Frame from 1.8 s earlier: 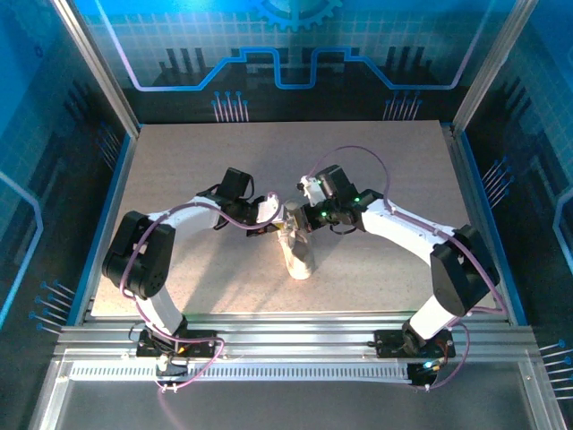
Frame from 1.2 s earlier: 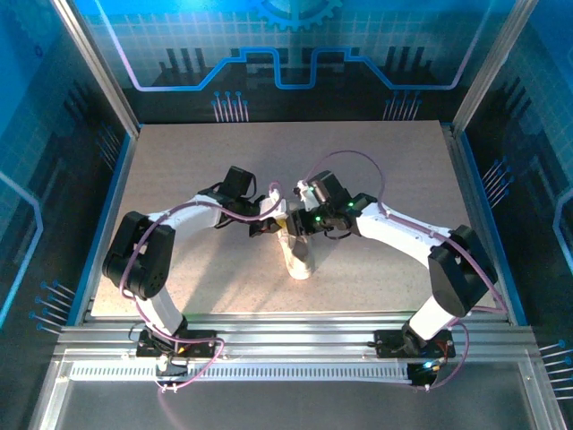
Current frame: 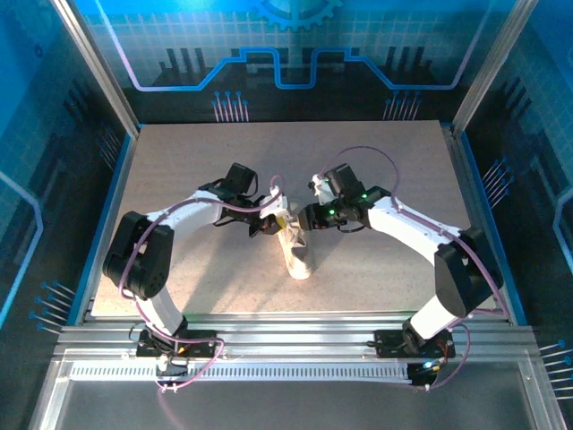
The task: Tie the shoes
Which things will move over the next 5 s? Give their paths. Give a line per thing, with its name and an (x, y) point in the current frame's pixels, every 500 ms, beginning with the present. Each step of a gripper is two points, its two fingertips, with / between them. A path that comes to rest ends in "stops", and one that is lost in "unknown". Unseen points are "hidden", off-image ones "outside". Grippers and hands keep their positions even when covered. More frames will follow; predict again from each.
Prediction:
robot's right gripper: (301, 222)/(312, 220) (296, 231)/(308, 230) (294, 235)/(304, 234) (304, 233)/(304, 233) (308, 233)/(309, 233) (312, 235)/(312, 235) (317, 230)/(317, 230) (319, 237)/(319, 237) (318, 241)/(318, 241) (317, 239)/(324, 236) (308, 218)/(317, 215)

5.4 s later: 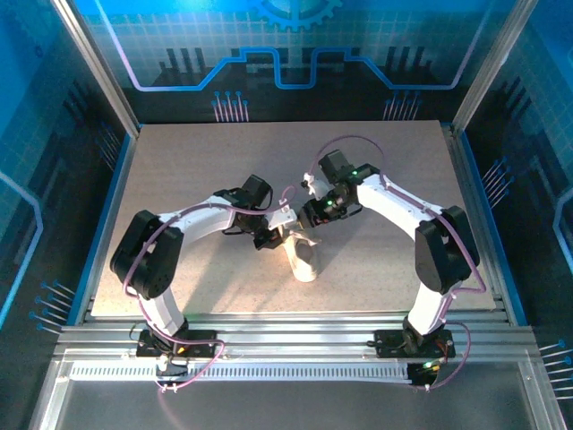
robot's left gripper: (281, 243)/(281, 243) (287, 236)/(287, 236) (288, 235)/(288, 235) (288, 234)/(290, 238) (289, 237)/(289, 237) (289, 237)/(290, 239) (280, 225)/(282, 237) (282, 206)/(282, 221) (293, 208)/(290, 223) (296, 218)/(296, 222) (293, 217)/(293, 217)
robot's right gripper: (302, 225)/(313, 221) (303, 229)/(314, 228) (304, 233)/(314, 232) (307, 226)/(317, 225) (302, 216)/(312, 215) (294, 216)/(303, 215) (301, 214)/(310, 213) (305, 218)/(312, 216) (301, 220)/(308, 217) (299, 224)/(305, 222) (299, 225)/(305, 223)

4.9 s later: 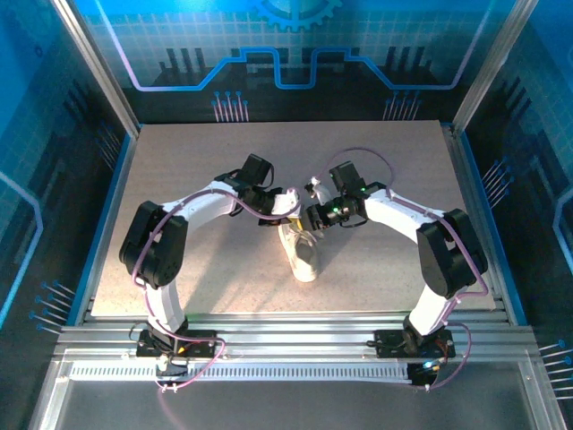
robot's left gripper: (295, 219)/(295, 219) (285, 210)/(285, 210) (276, 222)/(276, 222) (269, 223)/(269, 229) (274, 213)/(276, 226) (301, 220)/(302, 228) (295, 235)/(296, 239) (296, 235)/(297, 239) stops
robot's right gripper: (299, 225)/(305, 223) (300, 226)/(305, 224) (300, 229)/(306, 227) (300, 224)/(308, 222) (312, 208)/(320, 209) (311, 215)/(318, 217) (315, 237)/(322, 239) (307, 207)/(314, 209) (295, 214)/(302, 216) (293, 222)/(302, 224) (293, 224)/(302, 225)

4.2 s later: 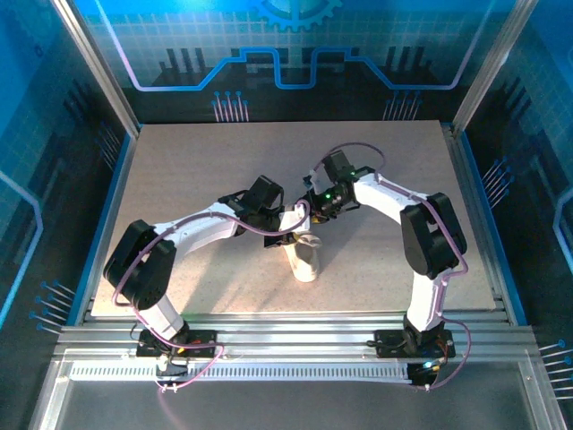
robot's left gripper: (297, 237)/(297, 239) (297, 238)/(297, 240) (297, 240)/(297, 241) (297, 240)/(297, 241) (298, 239)/(298, 240) (294, 219)/(296, 233) (282, 230)/(285, 239) (285, 225)/(288, 238) (288, 228)/(289, 233) stops
robot's right gripper: (293, 219)/(301, 221) (292, 223)/(301, 224) (292, 225)/(302, 226) (295, 227)/(296, 227) (302, 214)/(302, 214) (301, 214)/(301, 214) (303, 215)/(303, 215) (302, 213)/(302, 213) (303, 212)/(303, 212) (304, 207)/(308, 207) (313, 208)/(323, 207)

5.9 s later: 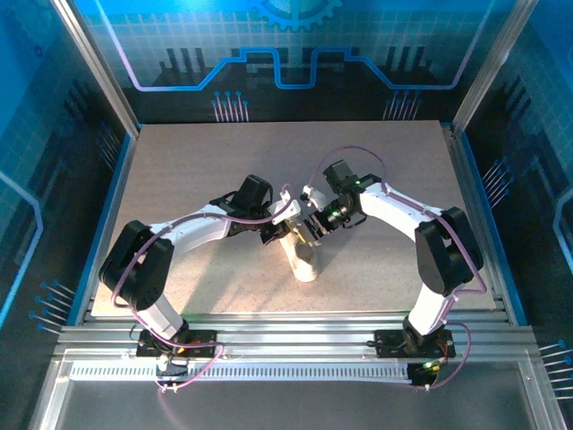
robot's left gripper: (290, 230)/(290, 230) (289, 231)/(289, 231) (288, 233)/(288, 233) (286, 237)/(286, 237) (285, 243)/(285, 243) (284, 240)/(285, 244) (262, 217)/(268, 226) (270, 218)/(273, 231) (283, 214)/(283, 227) (283, 222)/(283, 230) (288, 219)/(288, 219)
robot's right gripper: (302, 237)/(312, 231) (311, 232)/(312, 232) (310, 224)/(313, 222) (313, 224)/(313, 224) (316, 224)/(316, 224) (316, 227)/(317, 226) (313, 240)/(320, 235) (313, 223)/(323, 217) (292, 218)/(301, 213) (291, 225)/(299, 221) (293, 227)/(299, 224)

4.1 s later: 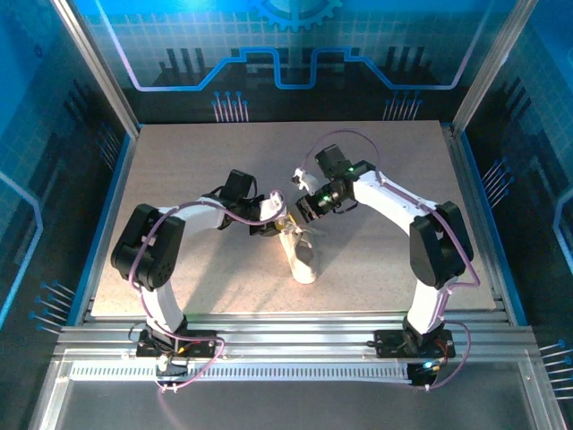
robot's left gripper: (283, 215)/(283, 228) (285, 223)/(286, 226) (285, 216)/(285, 216) (274, 217)/(274, 218) (267, 218)/(268, 219) (263, 212)/(267, 224) (286, 224)/(292, 234) (291, 229)/(293, 233) (291, 231)/(291, 232) (288, 229)/(288, 229) (286, 231)/(286, 231)
robot's right gripper: (292, 219)/(300, 214) (292, 228)/(299, 224) (295, 226)/(300, 223) (297, 226)/(302, 223) (298, 227)/(304, 224) (307, 212)/(315, 209) (310, 212)/(318, 211) (304, 214)/(312, 215) (299, 211)/(306, 212) (306, 211)/(313, 212) (304, 219)/(312, 216)

